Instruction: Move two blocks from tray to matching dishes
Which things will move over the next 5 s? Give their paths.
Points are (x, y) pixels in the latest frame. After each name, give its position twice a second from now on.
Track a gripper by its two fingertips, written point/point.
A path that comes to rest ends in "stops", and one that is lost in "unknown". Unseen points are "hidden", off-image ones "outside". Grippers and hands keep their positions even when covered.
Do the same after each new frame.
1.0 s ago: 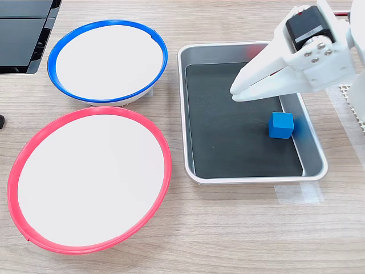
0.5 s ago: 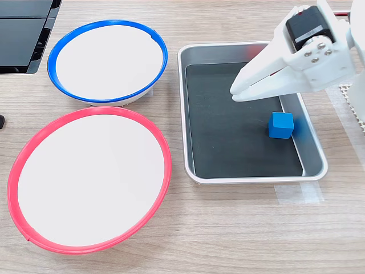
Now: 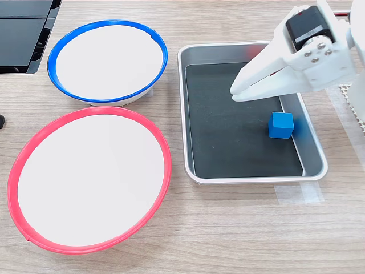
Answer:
red cube: (265, 72) (265, 72) (265, 72) (265, 70) (194, 117) (97, 178) (88, 169) stops
blue cube: (281, 125) (281, 125) (281, 125) (281, 125) (281, 125) (281, 125) (281, 125) (281, 125) (243, 101) (158, 56) (107, 59)
white robot gripper: (231, 92)/(233, 99) (258, 42)/(260, 45) (266, 64)/(265, 42) (265, 76)/(263, 53) (185, 122)/(194, 107) (101, 170)/(121, 158) (190, 126)/(198, 108) (289, 124)/(284, 92) (241, 103)/(248, 83) (147, 54)/(173, 47) (109, 35)/(131, 34)

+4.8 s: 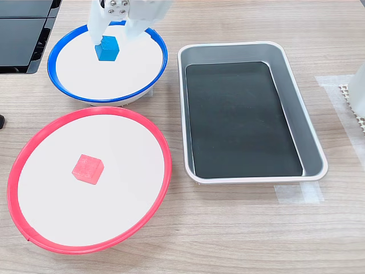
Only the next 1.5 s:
blue cube: (107, 49) (108, 75) stops
white robot gripper: (97, 44)/(129, 38) (127, 22)/(135, 29) (170, 48)/(176, 55) (213, 75)/(217, 82)

